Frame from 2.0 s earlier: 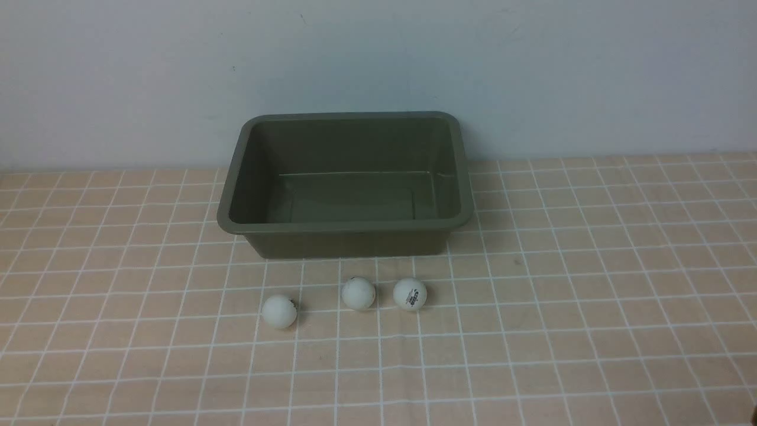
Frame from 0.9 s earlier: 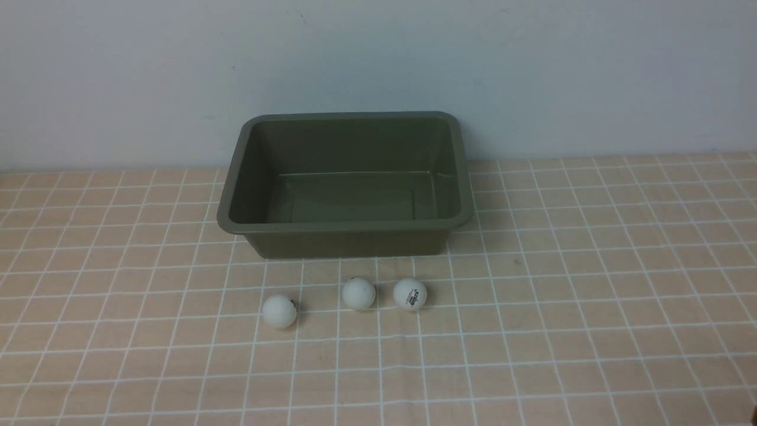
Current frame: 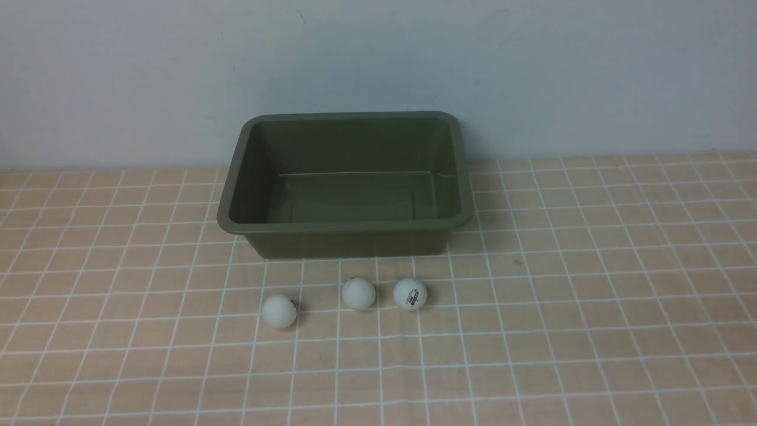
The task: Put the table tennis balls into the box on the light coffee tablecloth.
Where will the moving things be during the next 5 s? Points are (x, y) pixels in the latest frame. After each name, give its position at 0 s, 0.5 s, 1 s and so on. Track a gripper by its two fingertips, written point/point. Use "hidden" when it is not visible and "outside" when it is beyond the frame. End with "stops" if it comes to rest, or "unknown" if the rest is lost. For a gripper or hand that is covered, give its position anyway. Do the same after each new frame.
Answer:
white table tennis ball: (279, 311) (279, 311) (279, 311) (279, 311) (279, 311) (279, 311) hidden hidden (338, 212) (339, 200) hidden
robot's left gripper: outside outside/(43, 397) (12, 367)/(60, 362) (153, 311)/(190, 326) (212, 262)/(239, 277) (248, 302)/(274, 314) (273, 308)/(294, 319) (325, 197)/(344, 208) (314, 153)/(341, 167) (301, 168)/(324, 180) (354, 263)/(374, 287)
robot's right gripper: outside outside outside outside (677, 380)/(710, 341) (669, 351)/(703, 317) (670, 348)/(704, 315) (672, 343)/(707, 310) (664, 354)/(697, 317) (633, 296)/(661, 260) (630, 302)/(658, 266)

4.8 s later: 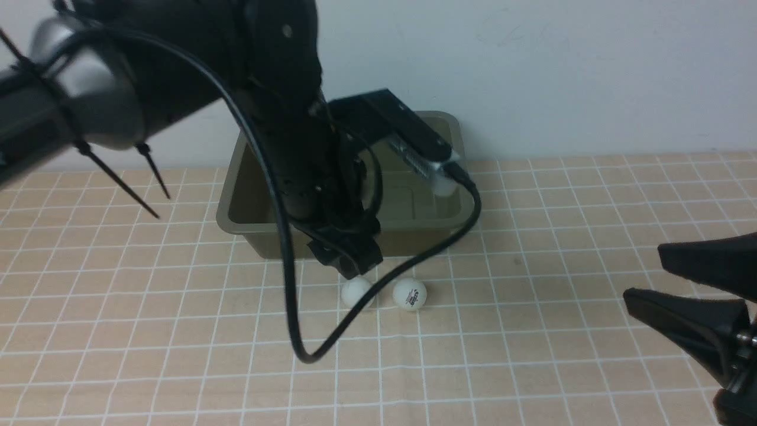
white table tennis ball: (358, 293) (358, 293) (358, 294) (354, 293) (333, 267) (312, 241) (303, 227) (312, 229) stops
robot's left gripper: (334, 240)/(352, 263) (353, 271)/(377, 296) (351, 265)/(374, 289) (349, 291)/(369, 314) (378, 211)/(397, 230) (299, 152)/(327, 168) (320, 2)/(352, 19) outside outside outside outside
robot's right gripper: (632, 296)/(661, 260) (629, 306)/(656, 269) (628, 306)/(656, 269) (628, 306)/(655, 270) (627, 308)/(654, 271) (624, 307)/(651, 270) (607, 321)/(630, 284) (509, 281)/(528, 253) (430, 272)/(470, 259) (404, 275)/(445, 268) (387, 284)/(427, 278)

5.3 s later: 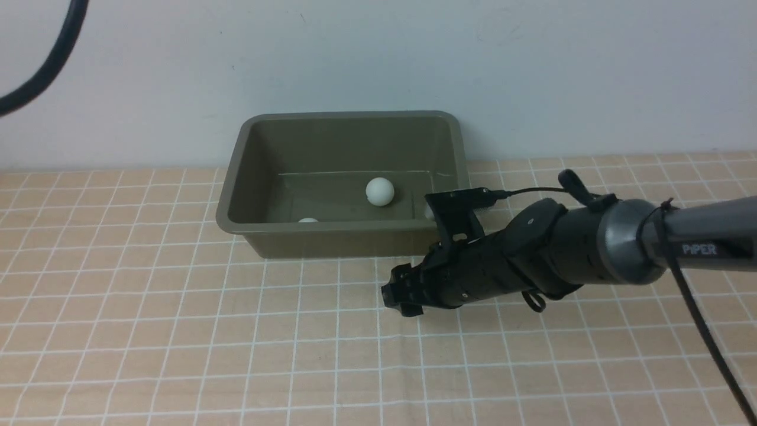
white table tennis ball with logo: hidden hidden hidden (402, 231) (380, 230) (358, 230) (345, 230) stops
robot's right gripper: (388, 298)/(422, 291) (419, 261)/(444, 247) (393, 190)/(415, 174) (408, 148)/(443, 121) outside outside outside outside outside stops

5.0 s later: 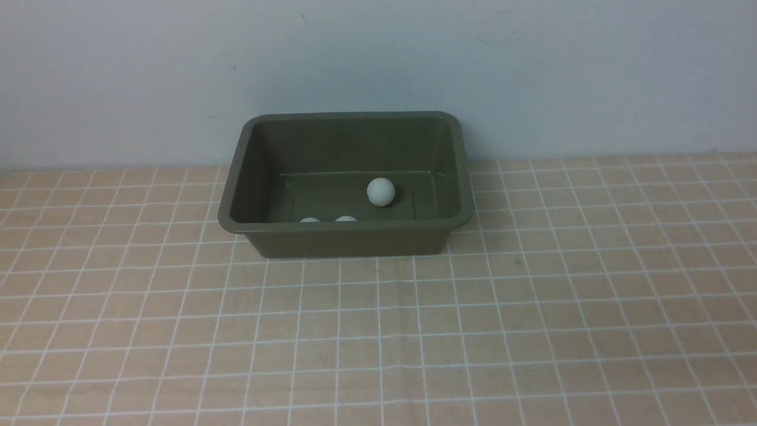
robot's left gripper: outside outside/(40, 283) outside/(40, 381) outside/(51, 393) outside stops

